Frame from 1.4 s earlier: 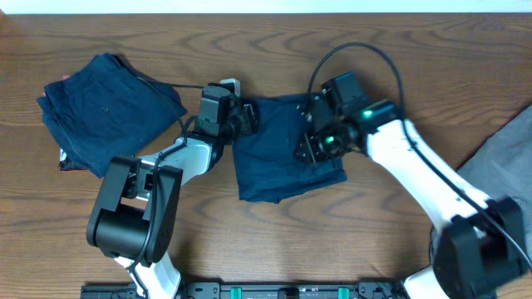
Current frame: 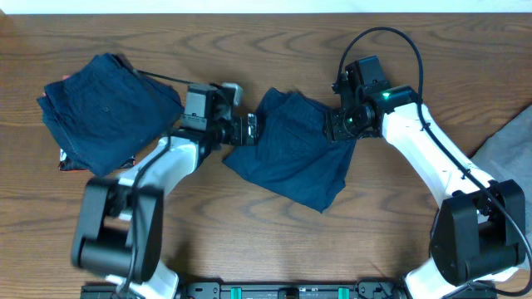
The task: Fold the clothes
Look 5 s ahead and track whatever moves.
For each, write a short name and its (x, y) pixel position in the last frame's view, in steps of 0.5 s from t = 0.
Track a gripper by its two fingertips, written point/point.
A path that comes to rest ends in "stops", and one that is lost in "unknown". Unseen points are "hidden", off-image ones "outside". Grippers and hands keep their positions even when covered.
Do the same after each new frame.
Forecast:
folded navy shorts: (295, 149) (297, 149) (279, 133) (165, 69) (103, 101) stops
robot's left gripper: (233, 123)/(263, 125) (258, 138)/(279, 142) (261, 133)/(262, 133) (108, 65)/(109, 65) (59, 119)/(74, 105) (43, 103)/(69, 72) (168, 157)/(206, 146) (152, 179)/(194, 171) (140, 189)/(186, 186) (143, 198)/(188, 194) (143, 198)/(188, 194)
robot's right gripper: (324, 131)/(348, 129) (324, 135)/(348, 132) (329, 139)/(351, 137) (347, 134)/(369, 134) (346, 134)/(370, 134) (333, 123)/(366, 122) (358, 130)/(395, 135) (376, 131)/(419, 133) (382, 183)/(428, 182) (383, 199)/(429, 198) (387, 169)/(437, 161)

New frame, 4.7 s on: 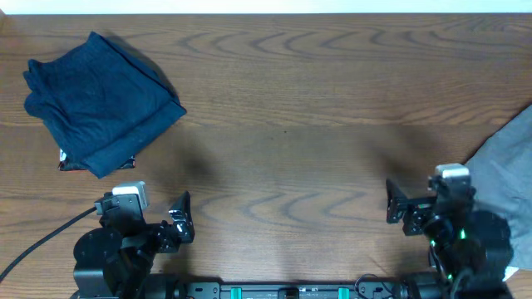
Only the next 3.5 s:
robot's left gripper: (143, 198)/(188, 194) (143, 198)/(188, 194) (143, 198)/(188, 194) (143, 198)/(188, 194) (141, 202)/(186, 197) (147, 183)/(189, 179) (143, 171)/(185, 167) (143, 171)/(185, 167)
robot's right gripper: (388, 179)/(437, 173) (383, 164)/(433, 156) (377, 171)/(423, 162) stops

